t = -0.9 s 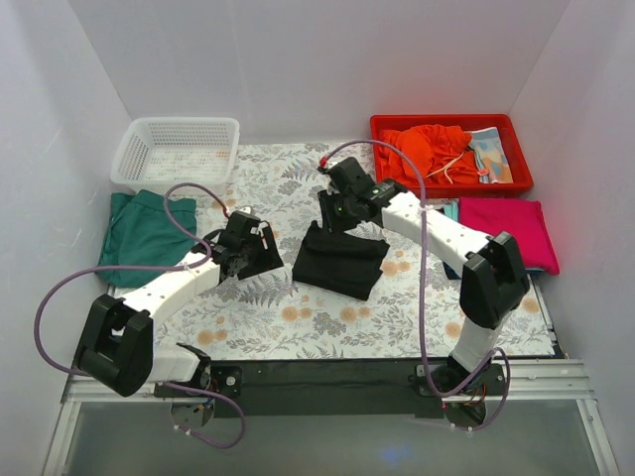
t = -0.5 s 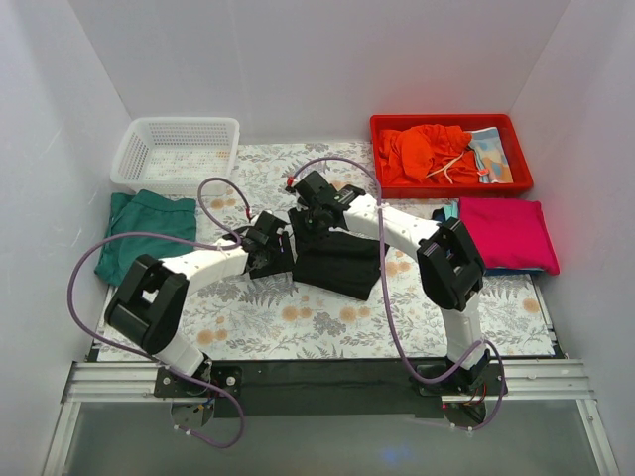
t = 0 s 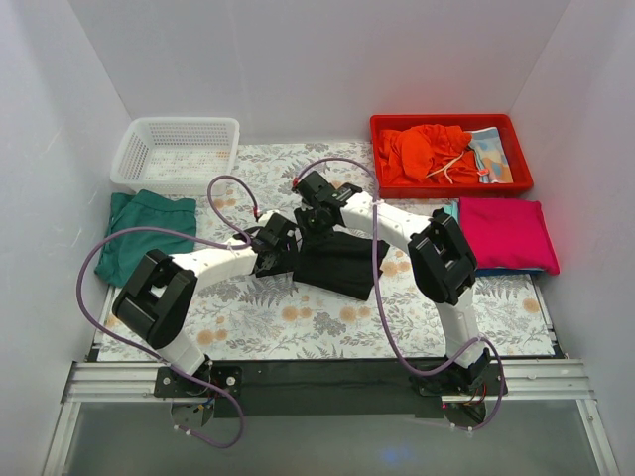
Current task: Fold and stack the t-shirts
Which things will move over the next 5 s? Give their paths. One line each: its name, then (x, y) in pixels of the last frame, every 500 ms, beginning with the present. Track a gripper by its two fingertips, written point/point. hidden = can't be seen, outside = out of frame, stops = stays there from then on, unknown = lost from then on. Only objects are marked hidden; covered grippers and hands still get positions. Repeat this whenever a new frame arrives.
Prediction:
folded black t-shirt: (340, 259) (340, 259) (340, 259) (340, 259) (339, 258) (334, 254) (330, 251) (361, 243) (416, 232) (466, 226) (480, 228)
robot's left gripper: (271, 271)/(294, 266) (272, 272)/(295, 268) (272, 271)/(295, 267) (275, 246)/(300, 240) (270, 231)/(292, 223) (260, 233)/(280, 222) (253, 231)/(274, 220) stops
robot's right gripper: (306, 249)/(312, 247) (320, 220)/(326, 219) (332, 202)/(340, 201) (363, 260)/(390, 258) (361, 277)/(385, 282) (347, 258)/(362, 263) (358, 260)/(358, 260) (380, 249)/(380, 249) (441, 217)/(441, 217) (503, 206)/(503, 206) (521, 216)/(521, 216)

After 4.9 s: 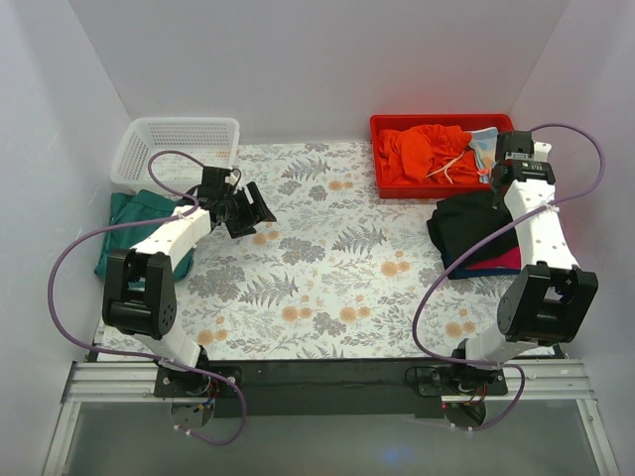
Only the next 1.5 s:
folded black t-shirt: (478, 228) (489, 231) (491, 237) (491, 237)
robot's right gripper: (519, 214)/(519, 214) (534, 220)/(534, 220) (528, 223)/(550, 228) (489, 188)/(514, 193)

